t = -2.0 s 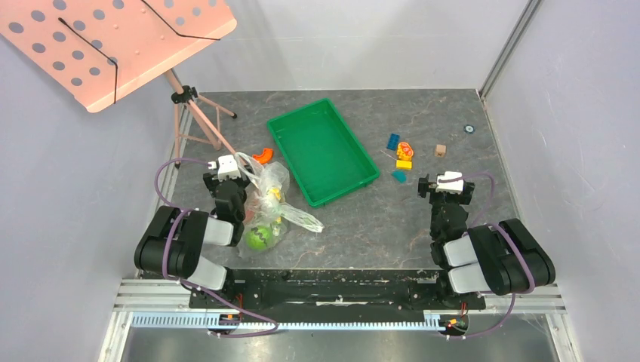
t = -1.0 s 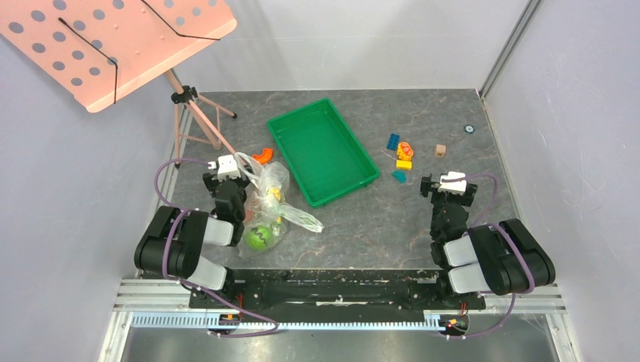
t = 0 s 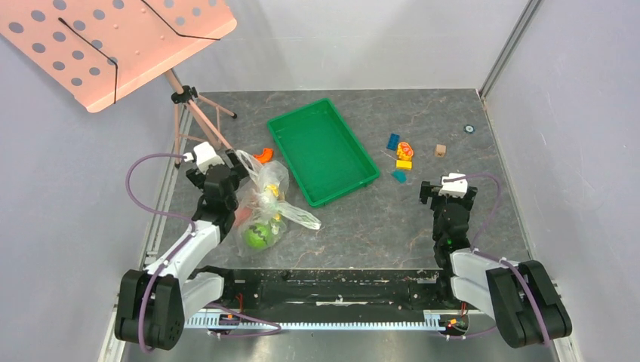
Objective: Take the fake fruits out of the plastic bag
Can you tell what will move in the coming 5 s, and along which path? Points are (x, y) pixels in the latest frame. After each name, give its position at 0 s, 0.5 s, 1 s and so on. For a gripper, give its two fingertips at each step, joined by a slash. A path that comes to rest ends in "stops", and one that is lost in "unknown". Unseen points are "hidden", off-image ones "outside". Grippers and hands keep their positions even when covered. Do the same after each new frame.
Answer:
robot's left gripper: (209, 172)/(233, 159) (209, 188)/(231, 170) (201, 189)/(225, 171) (199, 194)/(226, 179) (185, 205)/(211, 186) (192, 198)/(220, 183) (231, 184)/(258, 175) (245, 195)/(272, 190) (241, 199)/(267, 195) (238, 205)/(263, 201) (250, 204)/(250, 204)
robot's right gripper: (430, 181)/(460, 184) (429, 181)/(459, 184) (425, 172)/(456, 175) (420, 169)/(450, 174) (421, 170)/(450, 177) (421, 168)/(450, 174) (412, 175)/(440, 179) (409, 177)/(438, 180) stops

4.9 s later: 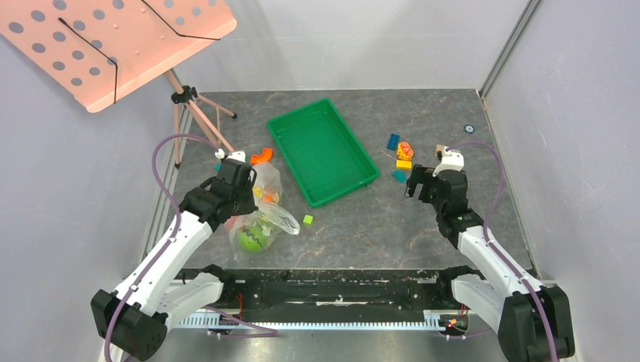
clear plastic bag: (258, 210) (279, 196) (301, 210) (312, 219) (315, 221) (315, 221) (316, 215) (320, 206) (328, 197) (333, 198) (342, 203)
fake orange: (268, 197) (288, 185) (315, 206) (329, 220) (332, 226) (332, 222) (329, 216) (330, 207) (337, 204) (342, 205) (357, 208)
small green fake watermelon: (253, 238) (267, 225) (281, 235) (288, 240) (292, 243) (290, 241) (288, 235) (295, 232) (304, 230) (308, 231) (329, 239)
robot's left gripper: (249, 204)/(250, 204) (273, 192)/(273, 192) (292, 205)/(292, 205) (304, 216)/(304, 216) (307, 215)/(307, 215) (304, 215)/(304, 215) (294, 202)/(294, 202) (290, 194)/(290, 194) (286, 192)/(286, 192) (285, 192)/(287, 193) (286, 191)/(303, 205)
robot's right gripper: (409, 180)/(437, 184) (387, 173)/(412, 166) (346, 201)/(356, 172) (341, 207)/(342, 176) (331, 223)/(328, 193) (328, 201)/(328, 201) (338, 184)/(338, 184) (350, 170)/(350, 170) (374, 157)/(374, 157) (381, 159)/(381, 159) (375, 161)/(375, 161)

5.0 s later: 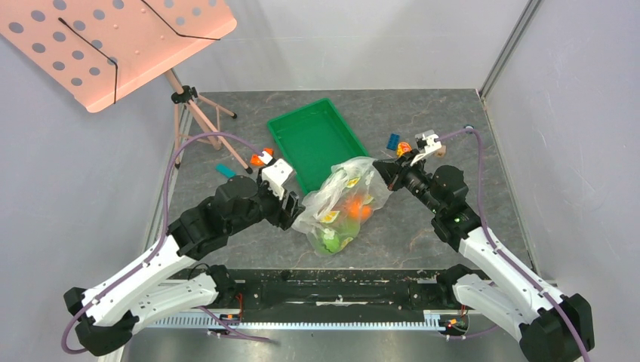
clear plastic bag: (343, 204) (341, 205) (341, 206) (342, 209) (343, 210) (347, 206) (357, 195) (360, 198) (361, 198) (361, 198) (358, 205)
fake orange: (358, 208) (357, 209) (356, 210) (355, 211) (356, 212) (357, 211) (366, 199) (367, 202) (370, 205) (371, 207) (364, 208)
small green fake watermelon: (331, 240) (328, 240) (327, 241) (327, 243) (327, 242) (328, 239) (345, 231) (345, 236) (345, 235) (345, 235) (332, 238)
robot's left gripper: (288, 191)/(304, 206) (307, 190)/(322, 206) (319, 196)/(319, 196) (324, 200)/(324, 200) (325, 203)/(325, 203) (325, 199)/(325, 199) (321, 193)/(321, 193) (317, 188)/(324, 196) (338, 180)/(349, 197) (351, 178)/(360, 193) (351, 181)/(351, 181)
robot's right gripper: (375, 161)/(375, 161) (371, 163)/(371, 163) (366, 166)/(373, 161) (349, 172)/(360, 144) (340, 184)/(342, 168) (351, 161)/(351, 161) (379, 137)/(379, 137) (395, 143)/(395, 143) (388, 143)/(388, 143) (383, 146)/(383, 146) (378, 150)/(394, 142)

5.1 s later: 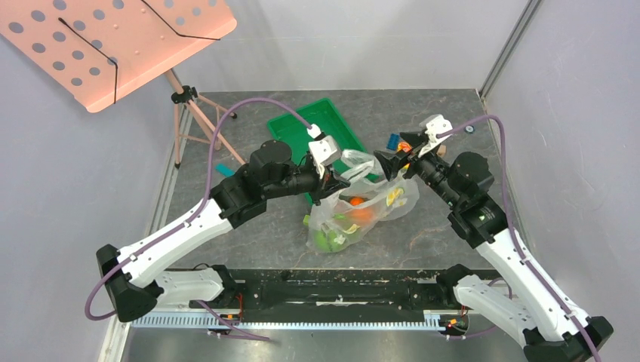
clear plastic bag: (357, 208) (356, 213) (355, 217) (355, 216) (357, 214) (358, 214) (357, 215) (357, 215) (356, 219) (352, 233) (351, 233)
fake orange: (361, 209) (359, 211) (358, 213) (358, 213) (358, 213) (359, 215) (359, 217) (359, 219) (358, 221) (350, 238) (351, 238)
small green fake watermelon: (327, 239) (324, 240) (322, 240) (322, 240) (322, 240) (322, 240) (322, 240) (321, 241) (316, 241) (306, 244) (306, 244)
robot's left gripper: (350, 182)/(350, 182) (351, 186)/(351, 186) (350, 186)/(350, 186) (351, 185)/(351, 185) (333, 178)/(333, 178) (329, 179)/(337, 188) (340, 191)/(349, 214) (347, 201)/(353, 215) (342, 199)/(342, 199) (342, 197)/(342, 197) (343, 194)/(343, 194)
robot's right gripper: (376, 150)/(400, 133) (364, 175)/(381, 148) (365, 189)/(377, 160) (359, 185)/(366, 168) (381, 151)/(381, 151) (386, 151)/(386, 151) (379, 154)/(379, 154) (377, 152)/(377, 152) (400, 154)/(400, 154) (391, 155)/(409, 149) (381, 163)/(387, 159)

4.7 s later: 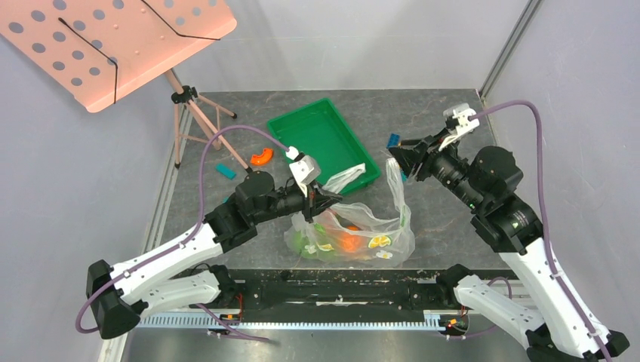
clear plastic bag: (352, 233) (350, 233) (349, 233) (348, 236) (344, 244) stops
robot's left gripper: (342, 196)/(342, 196) (343, 193)/(343, 193) (344, 193)/(344, 193) (344, 192)/(344, 192) (342, 196)/(342, 196) (335, 206)/(335, 206) (329, 222)/(329, 222) stops
robot's right gripper: (391, 146)/(401, 141) (365, 180)/(370, 175) (354, 207)/(356, 205) (345, 216)/(347, 214) (341, 241)/(345, 238) (341, 239)/(361, 225) (341, 251)/(359, 232) (340, 252)/(343, 249) (342, 244)/(357, 234) (342, 244)/(366, 230) (346, 241)/(369, 229)

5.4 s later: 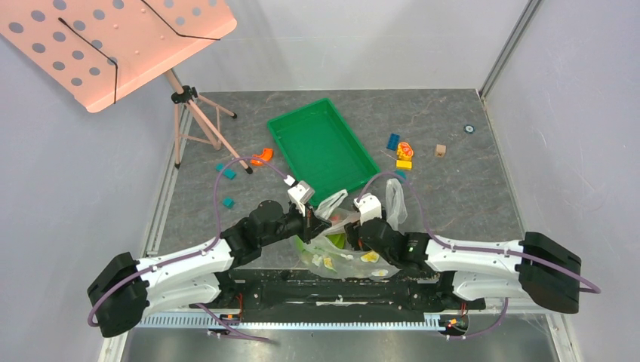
clear plastic bag: (349, 245) (351, 246) (353, 246) (356, 245) (357, 234) (354, 231) stops
fake orange: (361, 240) (353, 239) (347, 236) (344, 226) (344, 209) (344, 201) (346, 203) (352, 218) (358, 233) (361, 234) (364, 234)
small green fake watermelon: (310, 248) (311, 248) (312, 248) (318, 249) (324, 246) (325, 244) stops
robot's left gripper: (331, 222)/(331, 222) (331, 222)/(331, 222) (331, 223)/(331, 223) (331, 223)/(331, 223) (331, 222)/(331, 222) (329, 222)/(329, 222) (334, 220)/(334, 220) (338, 221)/(338, 221) (342, 221)/(342, 221) stops
robot's right gripper: (350, 237)/(370, 227) (348, 239)/(367, 228) (342, 251)/(357, 236) (337, 243)/(352, 228) (336, 217)/(353, 205) (332, 212)/(352, 202) (338, 195)/(358, 195) (329, 213)/(349, 207) (333, 214)/(354, 206) (338, 225)/(361, 213) (348, 234)/(373, 223)

